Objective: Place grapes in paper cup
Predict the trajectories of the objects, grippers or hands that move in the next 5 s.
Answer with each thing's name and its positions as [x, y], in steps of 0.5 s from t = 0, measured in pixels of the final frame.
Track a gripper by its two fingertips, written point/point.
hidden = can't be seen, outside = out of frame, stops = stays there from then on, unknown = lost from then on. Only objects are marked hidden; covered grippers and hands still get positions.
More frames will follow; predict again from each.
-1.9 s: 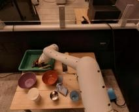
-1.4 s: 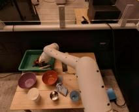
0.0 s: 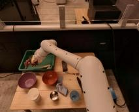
bunch of red grapes: [30, 63] [30, 66] [30, 69] [31, 73] [30, 76] [28, 82] [29, 84] [29, 86] [28, 88] [28, 90] [28, 90]
robot's right gripper: [33, 63]/[32, 62] [34, 63]/[33, 63] [35, 67]/[35, 67] [35, 70]/[34, 70] [34, 73]/[34, 74] [31, 80]/[30, 80] [32, 81]/[31, 81] [33, 83]/[33, 83] [32, 85]/[32, 85] [32, 86]/[31, 87] [35, 86]/[29, 90]

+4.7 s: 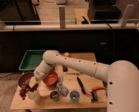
bunch of red grapes: [28, 90] [29, 90] [31, 90] [36, 88] [39, 89] stops
robot's right gripper: [32, 87]/[31, 88] [37, 85]/[28, 90] [40, 84]/[28, 90] [41, 83]/[29, 89] [43, 82]/[30, 87] [44, 81]/[30, 86] stops

